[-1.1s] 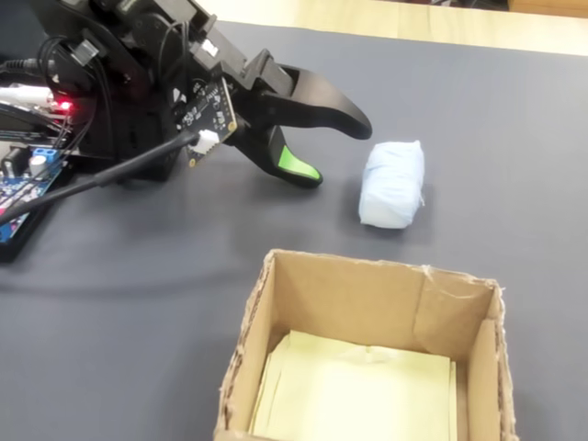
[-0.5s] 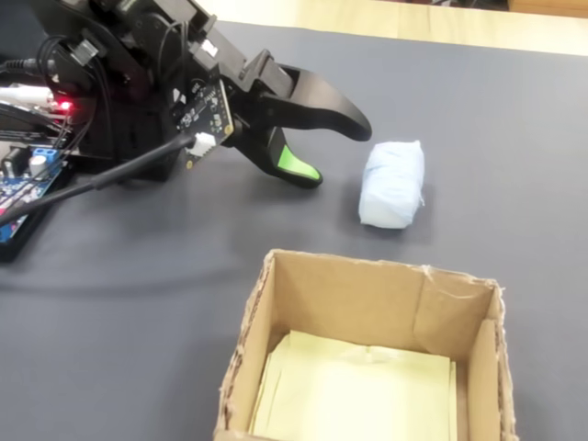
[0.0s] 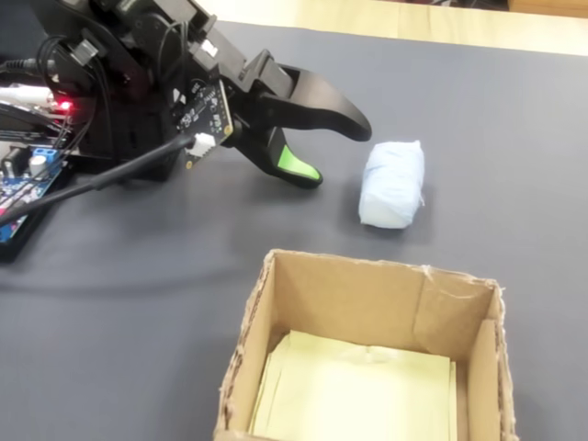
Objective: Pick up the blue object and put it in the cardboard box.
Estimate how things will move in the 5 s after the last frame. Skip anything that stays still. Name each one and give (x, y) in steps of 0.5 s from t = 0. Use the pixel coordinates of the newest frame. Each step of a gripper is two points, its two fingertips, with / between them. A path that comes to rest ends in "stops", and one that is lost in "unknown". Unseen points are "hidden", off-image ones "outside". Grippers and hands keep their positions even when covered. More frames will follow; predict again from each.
light blue yarn spool: (392, 184) (392, 184) (392, 184) (386, 182) (393, 183) (390, 153) (399, 121) (386, 207) (377, 276) (375, 317) (373, 358)
black robot gripper: (318, 181)/(367, 136) (299, 178)/(359, 148) (335, 160)/(406, 139) (350, 184)/(423, 174) (369, 191)/(432, 187) (364, 167)/(424, 145) (369, 144)/(428, 105) (362, 214)/(409, 208) (361, 242)/(400, 246) (367, 208)/(407, 188) (374, 174)/(415, 130)

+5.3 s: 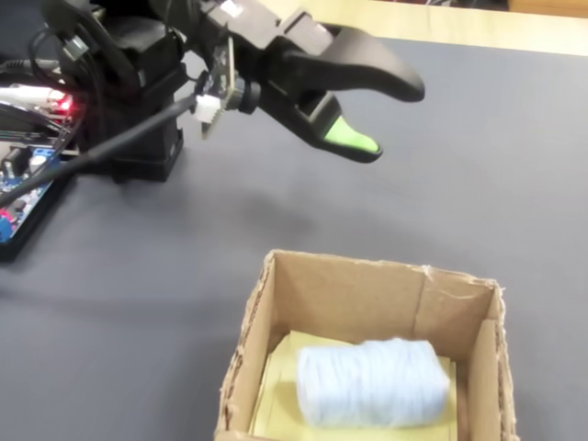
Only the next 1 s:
black robot gripper: (378, 153)/(419, 95) (348, 169)/(393, 118) (319, 185)/(367, 141)

